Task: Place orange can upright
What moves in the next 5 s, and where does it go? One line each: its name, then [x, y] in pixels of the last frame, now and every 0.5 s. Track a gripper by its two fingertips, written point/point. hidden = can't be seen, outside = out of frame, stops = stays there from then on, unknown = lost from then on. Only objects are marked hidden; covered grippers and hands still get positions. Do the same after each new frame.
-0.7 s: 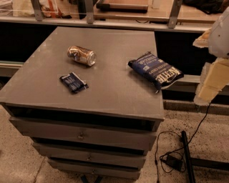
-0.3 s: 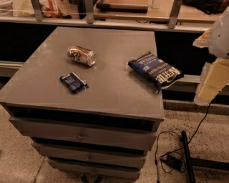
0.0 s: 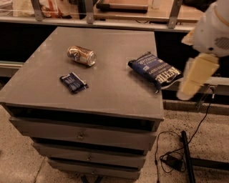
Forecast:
robot gripper: [183, 97]/[183, 41] [149, 87]/[157, 37] [116, 78]/[130, 33] [105, 71]/[118, 30] [99, 69]/[113, 29] [94, 66]/[106, 28] [86, 63]/[100, 29] [77, 63]/[93, 31] [65, 67]/[86, 37] [65, 65]/[85, 38] [67, 62]/[86, 39]

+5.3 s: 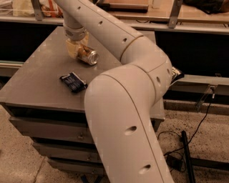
orange can: [85, 54] [86, 51] [82, 46] [77, 40] [76, 36] [86, 35] [96, 39] [99, 45] [99, 51] [99, 52] [98, 53]
robot gripper: [73, 57]/[83, 43] [73, 51]/[83, 39] [69, 43]/[78, 32] [62, 33]/[71, 25] [63, 26]/[70, 16] [75, 26]/[81, 14] [84, 35]/[91, 19] [89, 41]/[96, 26] [89, 46]/[98, 32] [89, 47]/[97, 33] [88, 48]/[97, 34]

